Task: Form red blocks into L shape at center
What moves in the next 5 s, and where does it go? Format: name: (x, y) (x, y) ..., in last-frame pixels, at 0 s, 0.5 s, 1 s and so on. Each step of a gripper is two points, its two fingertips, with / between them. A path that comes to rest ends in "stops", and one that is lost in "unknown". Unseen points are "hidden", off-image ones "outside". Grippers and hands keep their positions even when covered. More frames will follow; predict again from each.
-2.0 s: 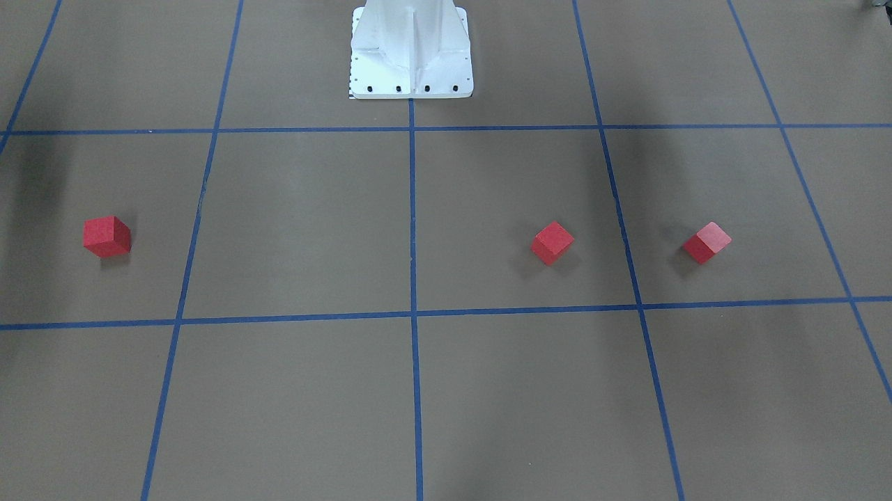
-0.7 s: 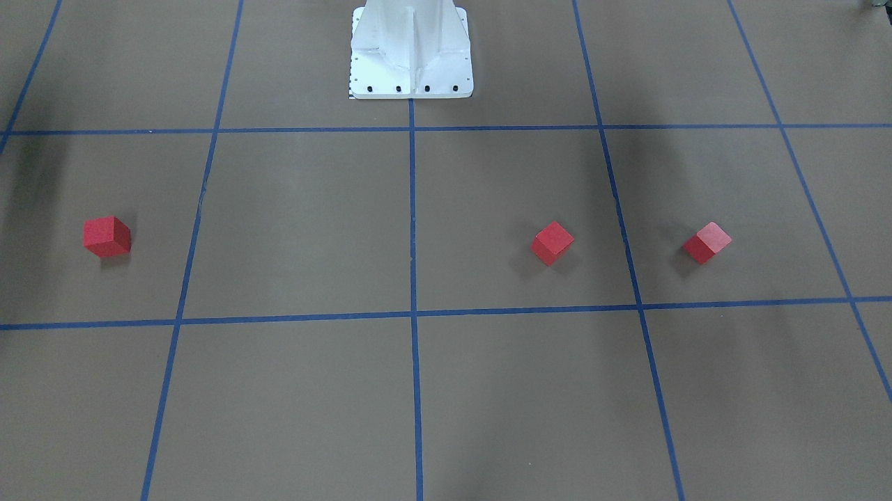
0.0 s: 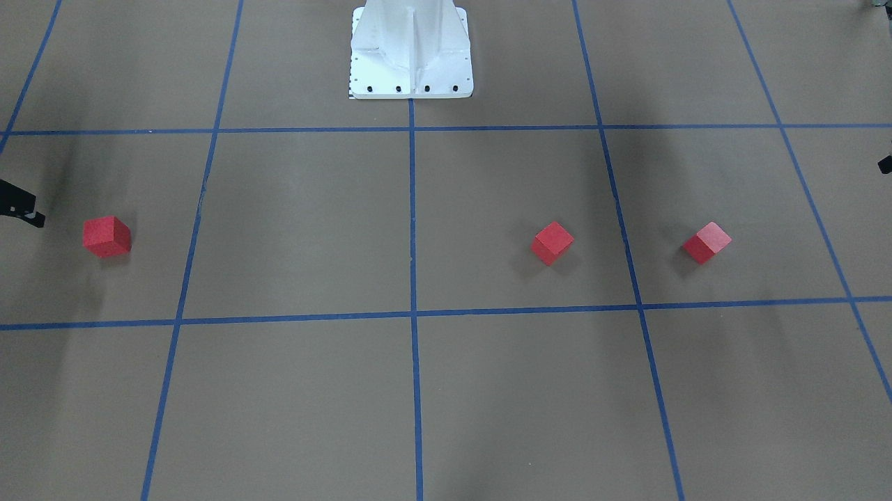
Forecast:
red block: (107, 237) (107, 237) (107, 237) (107, 237) (113, 235) (154, 233) (253, 231) (353, 228) (414, 227) stops
robot's left gripper: outside/(882, 170) outside/(881, 169) outside/(881, 169) outside/(881, 169) outside/(881, 169) outside/(877, 169) outside/(860, 171) outside/(853, 173) stops
robot's right gripper: (43, 223)/outside (95, 224)/(45, 236) (122, 228)/(73, 238) (130, 229)/(84, 238) (128, 229)/(99, 234) (209, 227)/(181, 230) (357, 215)/(329, 215) (426, 224)/(398, 223) stops

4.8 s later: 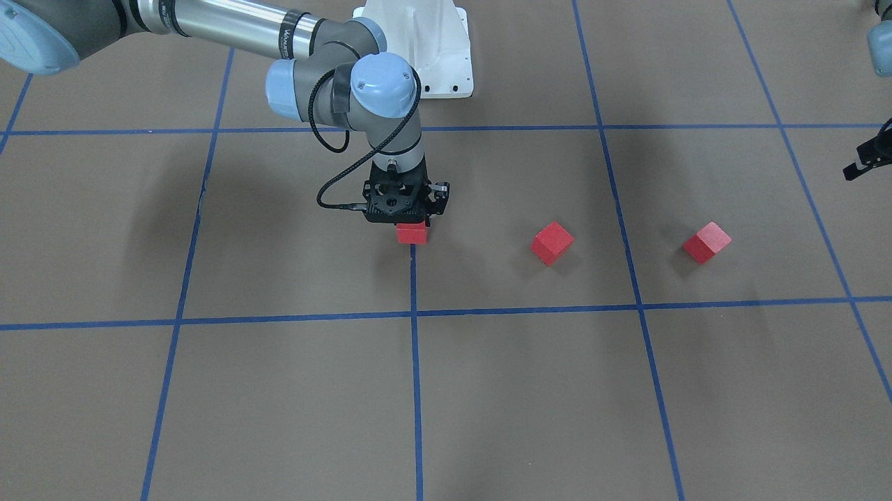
robot's left gripper: outside/(847, 176) outside/(847, 176) outside/(847, 176) (889, 191)/(842, 183) (815, 207)/(767, 197) (662, 201)/(618, 210) (596, 194)/(561, 220) (583, 203)/(551, 232) (575, 202)/(544, 230) (574, 213)/(543, 241) (573, 218)/(541, 245)
robot's right gripper: (426, 226)/(399, 225) (427, 224)/(399, 224) (430, 224)/(393, 223) (435, 211)/(387, 213) (355, 203)/(304, 205) (261, 225)/(208, 227) (215, 233)/(160, 234) (190, 232)/(136, 232) (169, 242)/(115, 240) stops

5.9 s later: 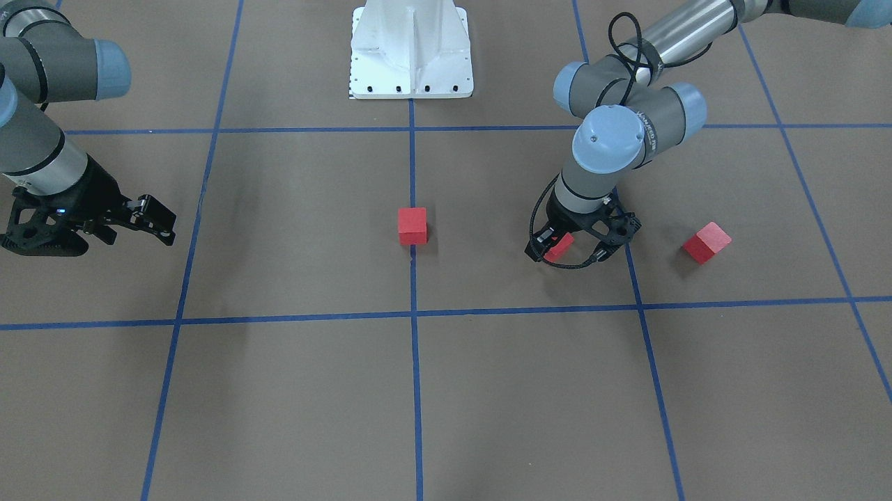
red block: (555, 245) (519, 255) (483, 264) (447, 274) (427, 278) (419, 270) (412, 261) (409, 255) stops
robot's left gripper: (567, 232)/(536, 258) (556, 245)/(536, 260) (502, 257)/(474, 265) (449, 283)/(419, 284) (438, 282)/(409, 281) (428, 273)/(399, 273) (421, 261)/(392, 261) (422, 259)/(394, 260) stops

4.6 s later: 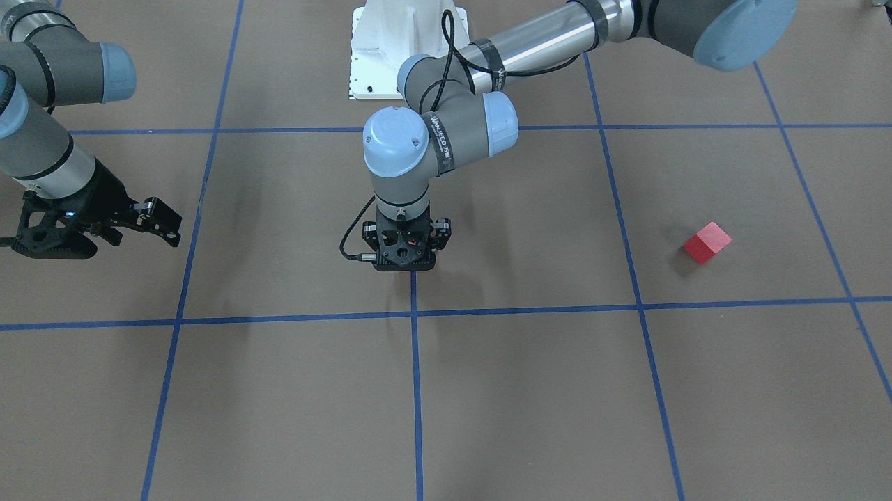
robot's left gripper: (424, 257)/(396, 258) (424, 252)/(396, 253) (425, 251)/(397, 252) (425, 251)/(397, 252) (425, 251)/(396, 251) (434, 249)/(389, 249) (432, 243)/(381, 242) (513, 227)/(462, 225) (657, 217)/(608, 217) (717, 209)/(675, 224) (723, 212)/(686, 232)

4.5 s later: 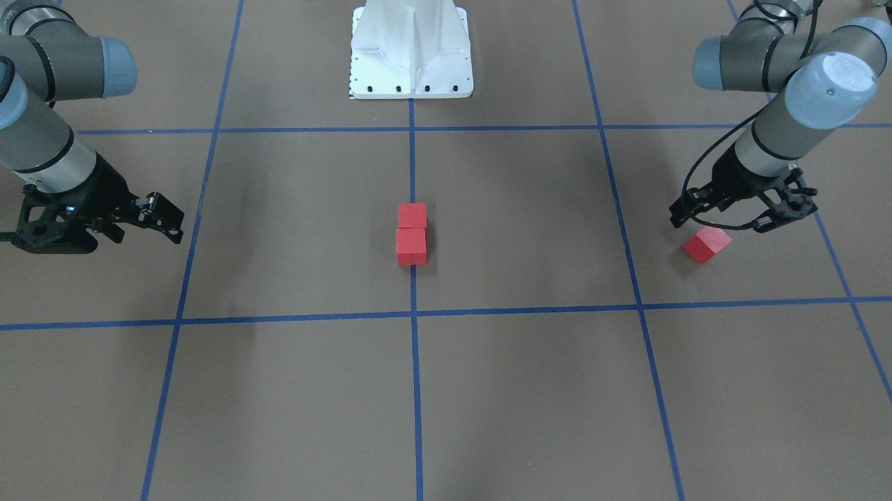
red block: (707, 242) (707, 242) (707, 243) (706, 244) (703, 247) (690, 258) (607, 250) (517, 235) (476, 238) (459, 252) (450, 258)
robot's left gripper: (717, 209)/(675, 224) (723, 212)/(686, 232) (731, 225)/(695, 244) (730, 233)/(696, 250) (723, 246)/(703, 257) (708, 261)/(688, 276) (616, 243)/(604, 264) (523, 224)/(512, 248) (484, 227)/(477, 253) (467, 245)/(465, 271) (457, 246)/(456, 272)

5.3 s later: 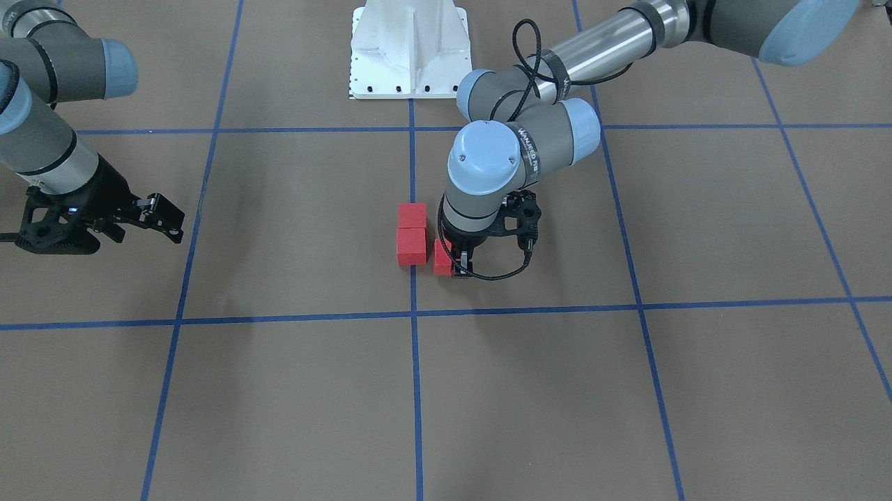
robot's left gripper: (457, 245)/(456, 271) (457, 244)/(458, 271) (456, 243)/(457, 270) (453, 240)/(455, 266) (458, 233)/(460, 259) (457, 228)/(458, 254) (453, 226)/(455, 252) stops

